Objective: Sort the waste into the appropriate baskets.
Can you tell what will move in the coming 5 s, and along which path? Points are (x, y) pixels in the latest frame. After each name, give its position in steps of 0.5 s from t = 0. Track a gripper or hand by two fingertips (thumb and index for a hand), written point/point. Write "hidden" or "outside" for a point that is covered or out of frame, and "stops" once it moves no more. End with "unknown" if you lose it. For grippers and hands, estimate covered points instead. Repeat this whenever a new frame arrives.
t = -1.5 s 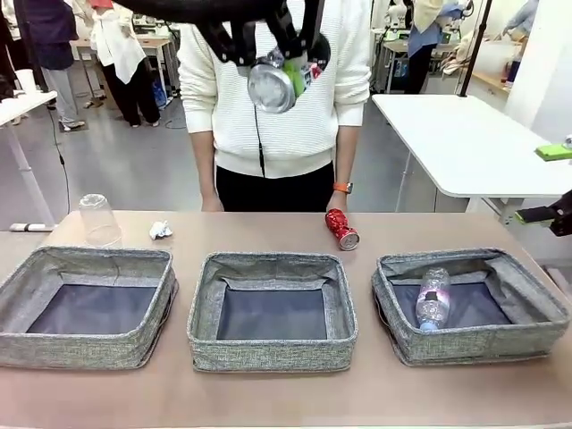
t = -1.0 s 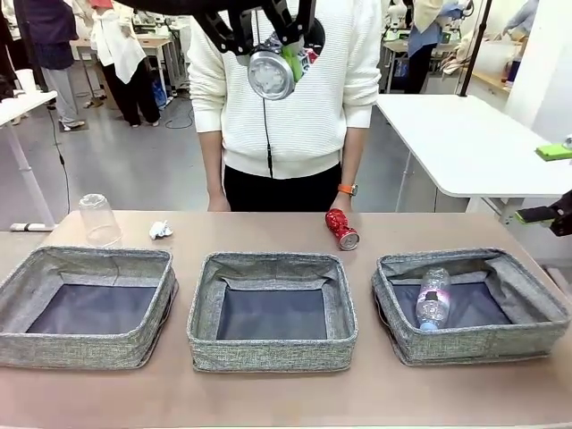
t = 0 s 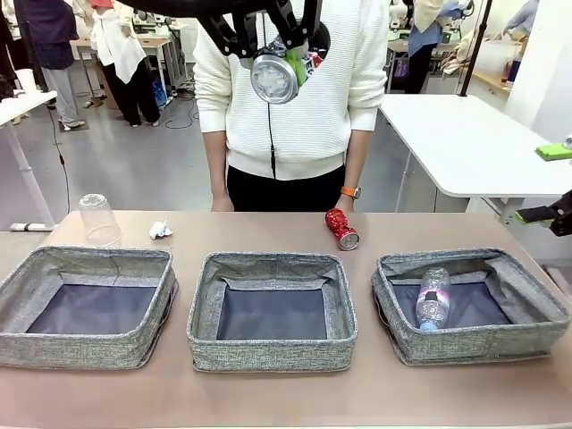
crushed black soda can: (289, 64) (289, 64) (289, 64) (289, 64) (289, 64) (289, 64) (289, 64) (289, 64) (289, 64) (241, 96) (193, 127)
hand on the left: (231, 226)/(224, 240) (210, 212)/(194, 229) (190, 199)/(164, 217) (170, 185)/(134, 206) (168, 187)/(131, 209) stops
robot's left gripper: (299, 81)/(270, 85) (299, 81)/(270, 85) (299, 81)/(270, 85) (299, 81)/(270, 85) (299, 81)/(270, 85) (299, 81)/(270, 85) (299, 81)/(270, 85) (299, 81)/(270, 85) (299, 81)/(270, 85) (217, 96)/(190, 97) (37, 217)/(12, 224)

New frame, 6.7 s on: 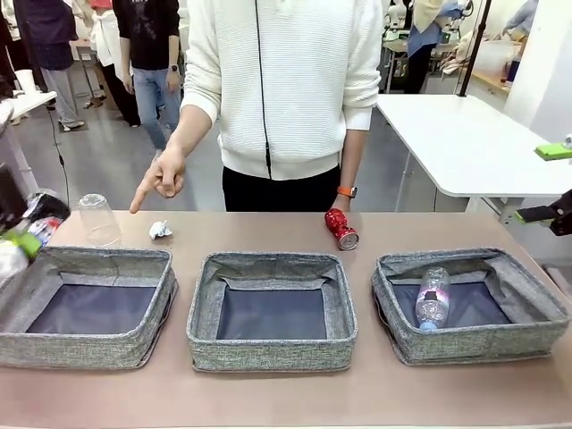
crushed black soda can: (30, 234) (49, 251) (69, 267) (76, 285) (80, 302) stops
hand on the left: (167, 189)/(132, 212) (167, 190)/(133, 212) (167, 190)/(133, 213) (187, 189)/(170, 206) (212, 186)/(217, 198) (211, 217)/(210, 231) (203, 225)/(197, 240) (206, 225)/(200, 240) (190, 206)/(175, 218) (160, 174)/(130, 183) (153, 170)/(121, 180)
hand on the right: (332, 226)/(336, 240) (332, 226)/(336, 240) (332, 226)/(336, 240) (329, 226)/(334, 240) (327, 226)/(331, 240) (314, 223)/(319, 238) (310, 223)/(314, 238) (313, 225)/(318, 239) (320, 225)/(324, 240) (327, 225)/(331, 240) (329, 225)/(333, 239)
robot's left gripper: (32, 247)/(9, 256) (69, 222)/(49, 230) (78, 235)/(29, 257) (78, 228)/(30, 249) (95, 194)/(60, 227) (45, 137)/(52, 189) (60, 147)/(55, 194) stops

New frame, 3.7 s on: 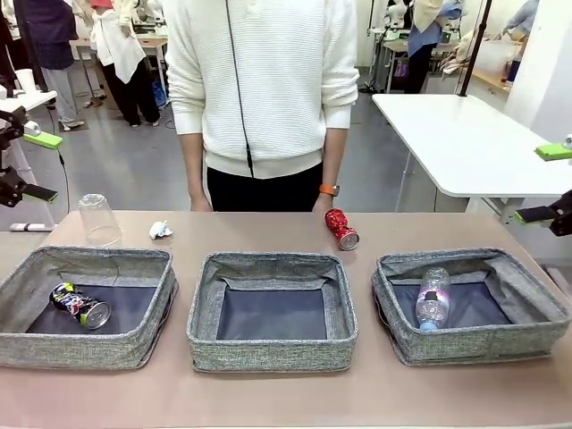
clear plastic cup: (100, 221) (100, 221) (100, 221) (100, 221) (100, 221) (100, 221) (100, 221) (100, 221) (100, 221) (102, 220) (112, 217)
hand on the left: (208, 225)/(203, 240) (178, 193)/(157, 204) (154, 169)/(121, 177) (153, 171)/(121, 181) (154, 173)/(122, 185) (155, 173)/(124, 186) (156, 173)/(125, 185) stops
hand on the right: (316, 225)/(320, 240) (322, 225)/(327, 240) (328, 225)/(333, 239) (329, 225)/(334, 239) stops
robot's left gripper: (60, 147)/(55, 194) (60, 147)/(55, 194) (60, 147)/(55, 194) (67, 151)/(60, 182) (75, 112)/(73, 121) (74, 114)/(73, 121) (56, 180)/(52, 164) (52, 196)/(47, 183) (63, 212)/(60, 201) (78, 209)/(76, 198) (98, 226)/(98, 214)

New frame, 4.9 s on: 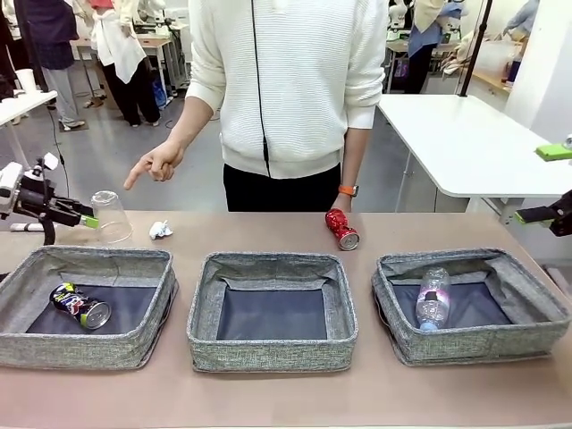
clear plastic cup: (111, 217) (117, 215) (123, 213) (125, 214) (117, 206) (73, 175) (29, 145) (54, 169) (63, 167) (100, 151) (160, 121)
hand on the left: (156, 175)/(126, 189) (159, 176)/(131, 190) (163, 176)/(136, 191) (167, 175)/(139, 191) (171, 179)/(146, 195) (188, 198)/(172, 214) (204, 217)/(198, 232) (195, 224)/(189, 238) (192, 225)/(186, 240) (196, 225)/(190, 240) (213, 225)/(207, 240)
hand on the right: (333, 225)/(338, 240) (335, 225)/(339, 240) (336, 225)/(341, 240) (336, 225)/(341, 240) (335, 225)/(339, 239) (327, 224)/(332, 239) (320, 223)/(324, 238) (307, 222)/(312, 236) (304, 222)/(309, 236) (308, 223)/(312, 237) (320, 224)/(324, 239)
robot's left gripper: (93, 224)/(94, 213) (115, 223)/(116, 207) (132, 216)/(132, 208) (133, 215)/(133, 213) (131, 213)/(132, 212) (110, 202)/(110, 202) (45, 148)/(44, 148) (75, 177)/(74, 177) (73, 171)/(72, 172) (113, 142)/(111, 143) (195, 138)/(193, 139)

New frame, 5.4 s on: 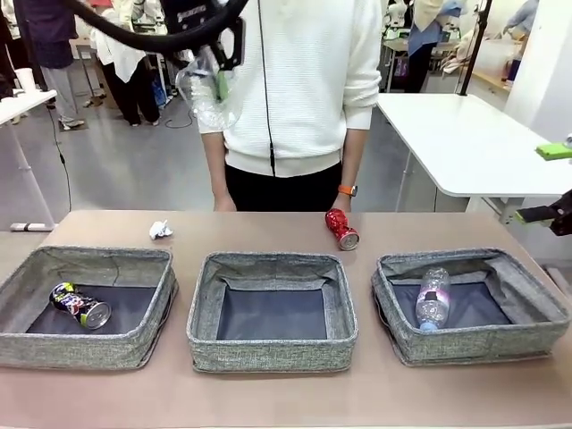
clear plastic cup: (210, 93) (223, 69) (229, 58) (229, 57) (229, 57) (229, 57) (229, 57) (242, 60) (286, 98) (370, 223) (402, 221)
hand on the right: (333, 225)/(337, 240) (336, 227)/(340, 241) (334, 227)/(338, 241) (335, 217)/(336, 230) (346, 195)/(338, 202) (380, 180)/(374, 193) (401, 190)/(423, 217) (398, 196)/(426, 224) stops
robot's left gripper: (228, 99)/(225, 100) (247, 72)/(245, 73) (247, 71)/(244, 72) (247, 71)/(244, 72) (247, 71)/(244, 72) (247, 71)/(244, 72) (247, 71)/(244, 72) (247, 71)/(244, 72) (304, 90)/(302, 91) (381, 233)/(379, 233) (416, 214)/(413, 215)
robot's right gripper: (521, 215)/(538, 156) (521, 215)/(538, 156) (521, 215)/(538, 156) (521, 215)/(538, 156) (521, 215)/(538, 156) (521, 215)/(538, 156) (521, 215)/(538, 156) (521, 215)/(538, 156) outside outside outside

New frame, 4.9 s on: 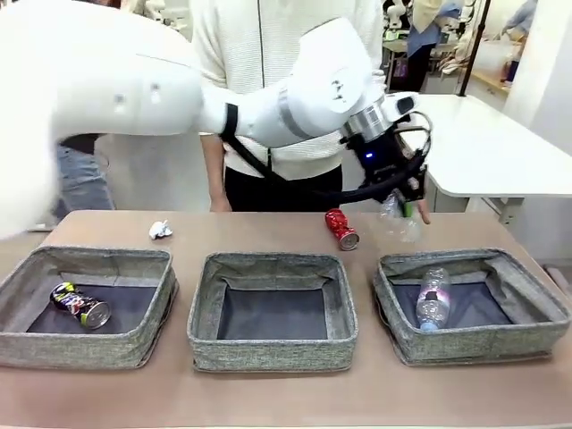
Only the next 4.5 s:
clear plastic cup: (400, 219) (407, 227) (414, 251) (421, 284) (425, 298) stops
plastic water bottle with blue cap: (433, 300) (433, 300) (443, 303) (460, 308) (467, 310) stops
hand on the left: (229, 225)/(223, 240) (228, 225)/(222, 240) (227, 225)/(221, 240) (226, 225)/(219, 240) (224, 225)/(218, 240) (214, 226)/(207, 240) (205, 226)/(198, 240) (208, 226)/(202, 240) (211, 226)/(205, 240) (223, 226)/(216, 240)
hand on the right: (400, 195)/(428, 223) (400, 195)/(427, 224) (399, 196)/(427, 224) (399, 197)/(426, 224) (393, 189)/(413, 202) (330, 207)/(336, 221) (312, 222)/(316, 236) (313, 222)/(317, 236) (314, 223)/(318, 237) (328, 224)/(333, 239)
robot's left gripper: (410, 218)/(407, 218) (428, 225)/(422, 226) (433, 229)/(413, 231) (441, 222)/(400, 227) (417, 209)/(372, 216) (328, 112)/(288, 146) (199, 158)/(177, 206) (52, 210)/(68, 256) (37, 205)/(61, 249) (40, 209)/(62, 252)
robot's right gripper: outside outside outside outside outside (511, 191)/(526, 134) (448, 185)/(455, 128) (449, 191)/(451, 136) (474, 199)/(477, 145) (469, 200)/(471, 145)

